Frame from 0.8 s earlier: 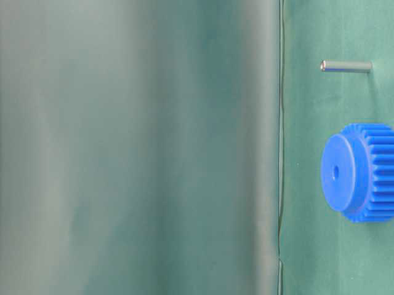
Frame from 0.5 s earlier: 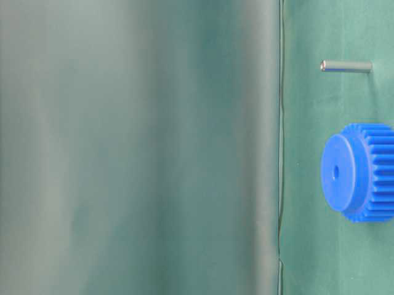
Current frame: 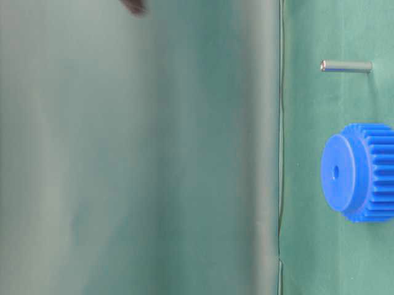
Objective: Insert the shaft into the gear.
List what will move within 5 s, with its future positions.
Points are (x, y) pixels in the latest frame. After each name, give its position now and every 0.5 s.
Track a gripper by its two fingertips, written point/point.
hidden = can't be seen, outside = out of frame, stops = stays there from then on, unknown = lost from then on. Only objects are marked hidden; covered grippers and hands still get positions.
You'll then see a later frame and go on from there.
silver metal shaft: (346, 66) (346, 66) (345, 65) (345, 64) (303, 74) (270, 118) (281, 174) (312, 176) (350, 173) stops
black robot gripper: outside (303, 61)/(277, 69) (315, 65)/(298, 69) (328, 69)/(319, 69) (287, 80)/(282, 79) (254, 124)/(250, 122) (265, 181)/(261, 179) (294, 183)/(289, 181) (331, 180)/(321, 178) (339, 181)/(315, 177) (306, 177)/(279, 171)

